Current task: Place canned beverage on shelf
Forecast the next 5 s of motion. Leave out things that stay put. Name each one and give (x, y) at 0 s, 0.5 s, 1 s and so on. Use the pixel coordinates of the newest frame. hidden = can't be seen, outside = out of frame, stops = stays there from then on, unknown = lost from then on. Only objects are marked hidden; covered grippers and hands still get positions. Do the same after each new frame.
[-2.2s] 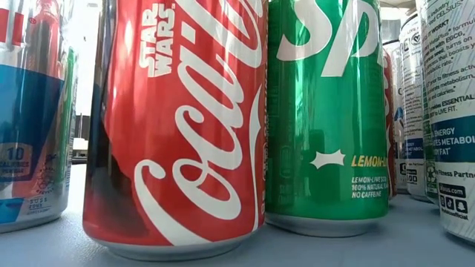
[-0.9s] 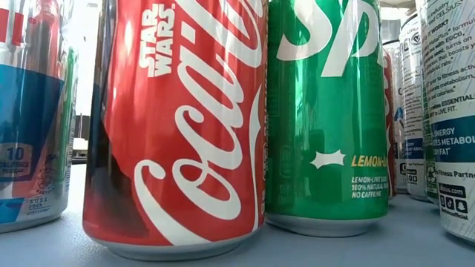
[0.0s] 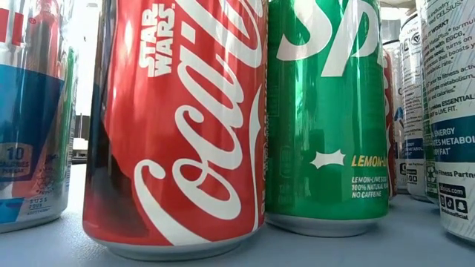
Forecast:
blue and silver Red Bull can: (16, 96) (15, 95) (6, 78) hidden hidden hidden hidden hidden hidden hidden hidden

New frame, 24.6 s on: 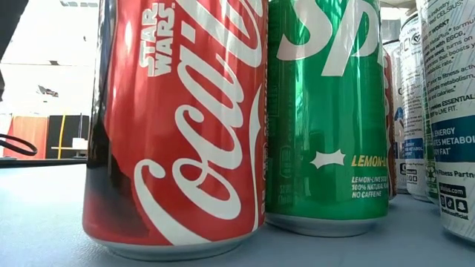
green soda can: (454, 116) (454, 116) (454, 116) (454, 116) (454, 116) (454, 116) (454, 116) (454, 116) (454, 116) (448, 115) (439, 114)

